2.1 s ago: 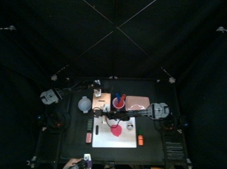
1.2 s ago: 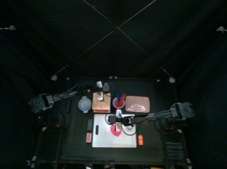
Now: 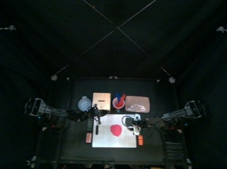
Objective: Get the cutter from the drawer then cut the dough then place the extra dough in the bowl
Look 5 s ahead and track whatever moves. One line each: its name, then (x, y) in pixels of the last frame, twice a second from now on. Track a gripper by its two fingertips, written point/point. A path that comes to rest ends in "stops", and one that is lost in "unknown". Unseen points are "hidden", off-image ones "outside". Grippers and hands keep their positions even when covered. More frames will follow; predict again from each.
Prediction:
round metal cutter: (130, 127) (130, 127) (130, 127) (130, 127) hidden hidden hidden hidden hidden hidden (116, 129)
left gripper: (108, 112)/(108, 111) (107, 113)/(107, 111) (108, 113)/(108, 111) (108, 113)/(108, 112) (105, 113)/(105, 112) (101, 112)/(101, 111) (101, 112)/(101, 111) (101, 112)/(101, 111) (103, 113)/(103, 112) (107, 117)/(107, 115) (111, 121)/(111, 120)
right gripper: (130, 129)/(131, 122) (130, 130)/(130, 123) (130, 130)/(130, 124) (128, 129)/(128, 124) (121, 130)/(121, 125) (117, 131)/(117, 126) (116, 132)/(116, 126) (116, 132)/(116, 126) (116, 133)/(116, 126) (117, 134)/(117, 126) (119, 132)/(119, 124)

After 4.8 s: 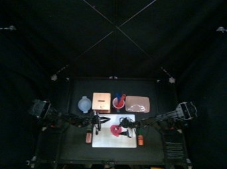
left gripper: (110, 120)/(110, 119) (113, 123)/(113, 122) (114, 128)/(114, 125) (114, 132)/(114, 126) (113, 133)/(113, 126) (113, 133)/(113, 127) (114, 132)/(114, 128) (114, 131)/(114, 128) stops
right gripper: (118, 134)/(118, 126) (120, 128)/(119, 122) (120, 128)/(119, 121) (120, 129)/(119, 122) (119, 132)/(119, 125) (118, 132)/(118, 127) stops

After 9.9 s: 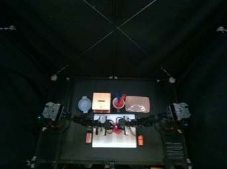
round metal cutter: (116, 127) (116, 128) (116, 129) (116, 129) (116, 129) (116, 129) (116, 129) (116, 129) (116, 127) (117, 126) (125, 127)
left gripper: (115, 128)/(115, 127) (114, 129)/(114, 127) (111, 130)/(113, 126) (110, 130)/(111, 127) stops
right gripper: (117, 128)/(117, 127) (117, 130)/(117, 127) (117, 133)/(117, 126) (116, 133)/(116, 124) (116, 132)/(115, 124) (116, 131)/(115, 124) (116, 132)/(115, 125) (116, 131)/(115, 126) (116, 130)/(116, 124) (117, 129)/(116, 123) (125, 129)/(124, 124)

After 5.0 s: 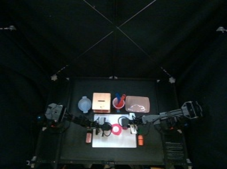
pink dough: (116, 129) (114, 129) (113, 128) (113, 128) (113, 128) (113, 128) (113, 128) (113, 128) (111, 127) (107, 121) (97, 109)
left gripper: (111, 129)/(112, 128) (109, 129)/(110, 128) (109, 128)/(109, 127) (108, 129)/(109, 125) (109, 129)/(110, 124) (109, 129)/(110, 124) (109, 128)/(109, 126) (109, 128)/(109, 126) (108, 126)/(108, 125) (104, 120)/(104, 119) (95, 108)/(95, 107)

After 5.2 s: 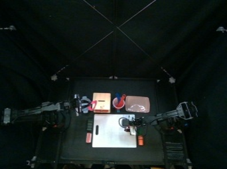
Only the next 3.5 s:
pink dough: (92, 105) (86, 104) stops
left gripper: (90, 105)/(90, 104) (86, 102)/(85, 101) (87, 104)/(85, 101) (86, 104)/(83, 99) (90, 105)/(88, 99) (93, 114)/(95, 107) (100, 119)/(100, 110) (104, 122)/(104, 115)
right gripper: (126, 131)/(126, 126) (126, 131)/(126, 126) (126, 131)/(126, 126) (126, 131)/(126, 126) (122, 129)/(122, 123) (117, 127)/(117, 121) stops

